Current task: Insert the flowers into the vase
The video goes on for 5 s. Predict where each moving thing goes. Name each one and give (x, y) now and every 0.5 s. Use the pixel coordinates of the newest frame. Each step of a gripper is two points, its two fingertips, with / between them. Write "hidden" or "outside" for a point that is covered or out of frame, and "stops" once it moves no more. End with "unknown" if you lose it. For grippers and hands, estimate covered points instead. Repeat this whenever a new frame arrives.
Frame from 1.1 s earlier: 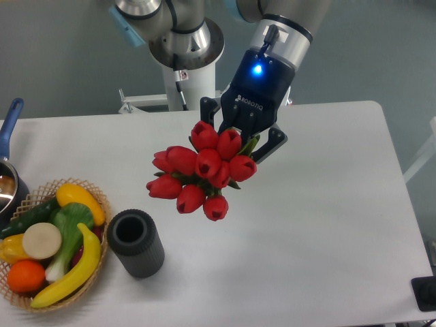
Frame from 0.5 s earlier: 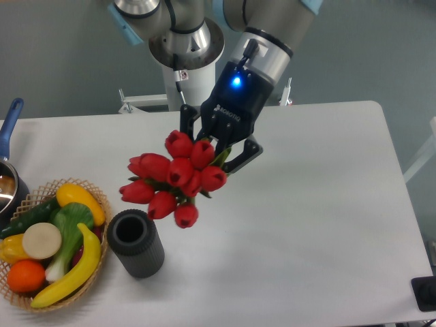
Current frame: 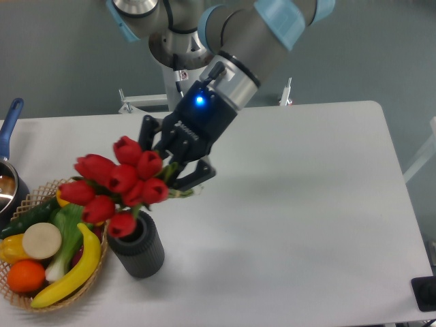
red tulip bouquet: (121, 185) (77, 176) (59, 176) (55, 193) (61, 200) (69, 206) (77, 212) (85, 217) (93, 219) (98, 220) (103, 220)
gripper: (151, 203)/(138, 191) (94, 198)/(84, 182) (74, 199)/(67, 182) (70, 215)/(64, 197) (76, 222)/(69, 205) (80, 221)/(73, 203) (88, 231)/(81, 213) (94, 232)/(87, 215) (102, 236)/(95, 219) (113, 238)/(105, 220) (114, 238)/(106, 220)

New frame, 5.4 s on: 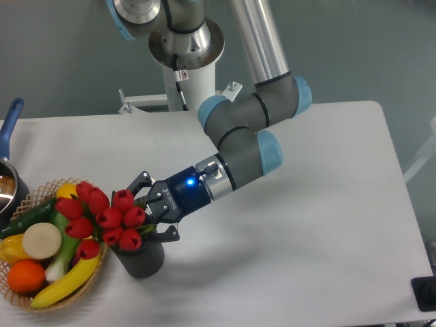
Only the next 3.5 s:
red tulip bouquet: (106, 221) (111, 219) (115, 218) (117, 216) stops
dark grey ribbed vase: (137, 244) (141, 244) (145, 244) stops
gripper: (117, 240)/(108, 220) (125, 245)/(110, 214) (130, 246)/(113, 208) (129, 240)/(110, 200) (146, 239)/(126, 203) (165, 226)/(141, 192) (222, 194)/(190, 170) (287, 148)/(251, 136)

